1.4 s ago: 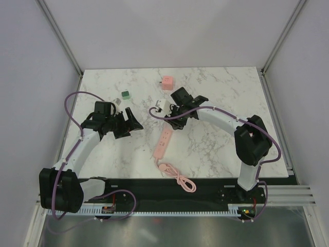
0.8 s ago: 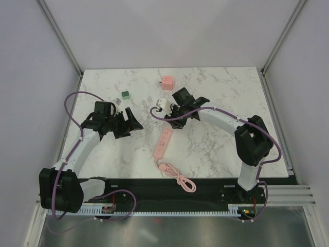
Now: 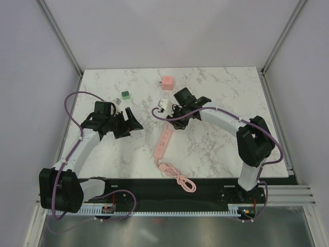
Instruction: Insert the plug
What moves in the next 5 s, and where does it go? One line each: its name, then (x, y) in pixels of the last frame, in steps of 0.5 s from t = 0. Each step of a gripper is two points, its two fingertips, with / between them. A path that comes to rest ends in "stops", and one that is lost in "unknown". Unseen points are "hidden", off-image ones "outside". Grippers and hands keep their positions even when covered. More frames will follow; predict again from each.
robot's left gripper: (130, 134)/(142, 128) (130, 134)/(142, 128) (130, 134)/(142, 127) (130, 133)/(142, 127) (126, 133)/(139, 126) (123, 133)/(136, 126) (123, 132)/(136, 125) (119, 130)/(132, 123) (120, 100)/(131, 94) stops
robot's right gripper: (176, 128)/(177, 123) (175, 127)/(176, 122) (176, 127)/(177, 122) (176, 128)/(177, 124) (174, 128)/(176, 124) (174, 128)/(176, 124) (173, 127)/(176, 120) (172, 115)/(178, 106) (177, 120)/(187, 113) (175, 118)/(185, 111) (174, 119)/(184, 111)

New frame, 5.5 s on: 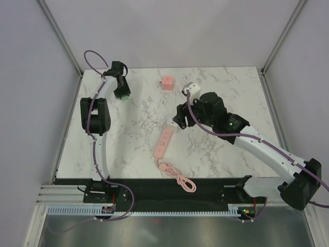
green plug adapter: (125, 96) (139, 90) (151, 89) (161, 97) (168, 103) (169, 105) (171, 107) hidden hidden hidden hidden
robot's left gripper: (122, 98)/(128, 96) (132, 95)/(138, 91) (154, 95)/(155, 89) (165, 103)/(164, 97) (169, 104)/(168, 98) (171, 106)/(169, 95) (139, 107)/(144, 96) (122, 123)/(134, 114) (118, 127)/(129, 116) stops
robot's right gripper: (173, 119)/(183, 111) (170, 117)/(180, 110) (169, 113)/(176, 102) (170, 108)/(176, 95) (168, 107)/(172, 97) (169, 101)/(170, 99) (172, 104)/(173, 101) (170, 123)/(172, 120) (167, 131)/(169, 128) stops

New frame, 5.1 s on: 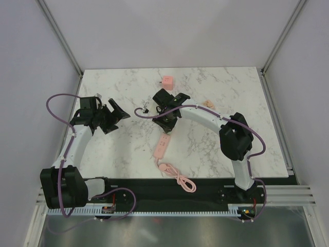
robot's left gripper: (118, 126)/(129, 116) (118, 126)/(129, 116) (118, 126)/(129, 116) (118, 126)/(129, 116) (118, 126)/(129, 115) (118, 126)/(129, 115) (130, 125)/(141, 118) (137, 128)/(149, 124) stops
robot's right gripper: (167, 131)/(168, 128) (167, 131)/(168, 128) (166, 131)/(168, 128) (166, 131)/(168, 128) (166, 130)/(168, 127) (161, 123)/(165, 116) (182, 95)/(191, 92) (239, 113)/(255, 122) (251, 125)/(262, 136) stops

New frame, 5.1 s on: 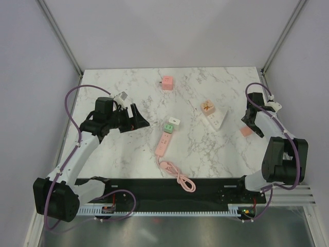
small salmon plug: (246, 132) (246, 132) (246, 132) (230, 128) (198, 118) (179, 129) (173, 132) (172, 132) (177, 122) (176, 117) (175, 115)
robot's left gripper: (137, 127)/(149, 124) (137, 127)/(149, 124) (137, 127)/(149, 124) (139, 126)/(149, 124) (149, 121)/(157, 118) (163, 127)/(171, 124) (170, 134)/(175, 131) (175, 134)/(176, 132) (175, 122)/(176, 121) (175, 118)/(175, 116) (175, 116)/(174, 115)
robot's right gripper: (251, 124)/(262, 135) (246, 126)/(257, 137) (245, 128)/(252, 135) (236, 127)/(243, 131) (196, 121)/(202, 119) (176, 134)/(181, 128) (172, 136)/(177, 130) (169, 138)/(179, 128) (183, 126)/(193, 125) (186, 117)/(188, 118) (181, 115)/(182, 116)

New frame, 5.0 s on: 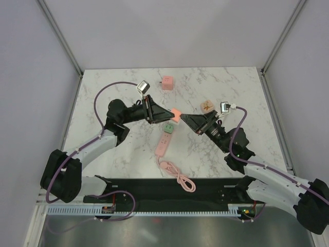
small salmon plug: (175, 115) (175, 114) (172, 115) (194, 104) (215, 118) (220, 120) (220, 118) (219, 119) (219, 119) (218, 120) (224, 120)
beige patterned cube plug: (208, 107) (208, 107) (208, 107) (208, 107) (208, 107) (207, 108) (207, 108) (207, 108) (207, 108) (207, 109) (215, 106)
robot's left gripper: (175, 116)/(174, 115) (174, 116)/(174, 115) (174, 116)/(173, 114) (171, 121)/(171, 117) (154, 119)/(163, 117) (143, 120)/(155, 119) (137, 117)/(150, 116) stops
robot's right gripper: (181, 115)/(182, 116) (178, 114)/(178, 115) (175, 115)/(175, 115) (196, 101)/(200, 101) (211, 116)/(216, 114) (218, 119)/(222, 116) (217, 116)/(221, 113) (217, 116)/(221, 113) (216, 118)/(220, 115) (215, 117)/(219, 114) (221, 118)/(225, 116)

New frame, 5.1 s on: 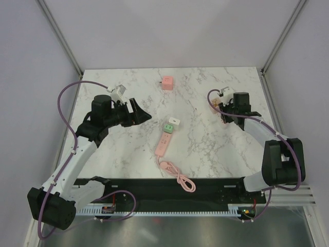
pink cube adapter: (167, 83) (167, 83) (167, 83) (167, 83) (167, 83) (167, 83) (167, 83) (171, 87) (175, 95) (177, 100) (180, 99)
robot's left gripper: (139, 118)/(151, 116) (139, 118)/(150, 115) (142, 103)/(155, 98) (149, 82)/(163, 80) (159, 82)/(173, 83) (160, 83)/(173, 84) (163, 83)/(173, 84) (166, 89)/(175, 89) (170, 91)/(176, 93) (173, 100)/(180, 105) (176, 97)/(183, 105)
robot's right gripper: (223, 117)/(227, 115) (223, 117)/(234, 113) (218, 98)/(235, 98) (219, 101)/(235, 105) (214, 101)/(228, 105) (211, 99)/(225, 104) (209, 98)/(223, 103) (210, 100)/(225, 103) (209, 95)/(222, 100) (193, 95)/(194, 108) (189, 92)/(185, 109)

